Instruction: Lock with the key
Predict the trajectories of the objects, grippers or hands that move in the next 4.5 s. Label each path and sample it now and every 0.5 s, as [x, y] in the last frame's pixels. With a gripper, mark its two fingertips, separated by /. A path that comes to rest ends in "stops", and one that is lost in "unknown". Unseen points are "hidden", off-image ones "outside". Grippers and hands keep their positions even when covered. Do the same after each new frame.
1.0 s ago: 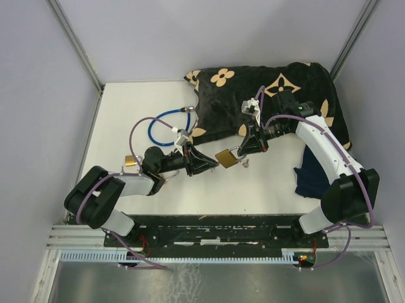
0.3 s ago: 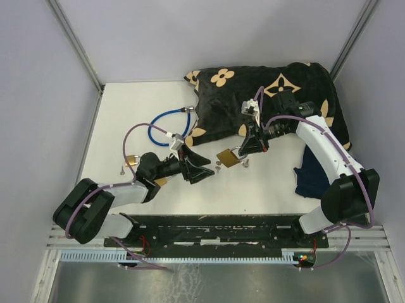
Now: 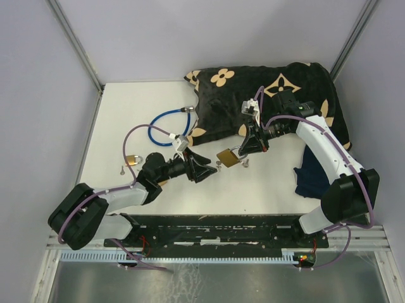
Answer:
bunch of silver keys: [218, 165] [219, 165] [211, 163] [202, 164] [196, 171] [193, 174] stops
robot's left gripper: [211, 161]/[216, 169] [219, 159]/[221, 163] [216, 161]/[216, 161] [202, 164]/[202, 164] [196, 171]/[197, 171] [172, 149]/[188, 149] [166, 133]/[182, 135] [144, 96]/[163, 104] [118, 88]/[141, 98] [121, 88]/[145, 98]
robot's right gripper: [239, 152]/[239, 152] [239, 152]/[239, 152] [238, 150]/[238, 150] [242, 148]/[242, 148] [236, 154]/[236, 154] [234, 151]/[240, 150] [253, 134]/[262, 127] [271, 95]/[292, 79] [286, 82]/[313, 66] [286, 84]/[313, 71]

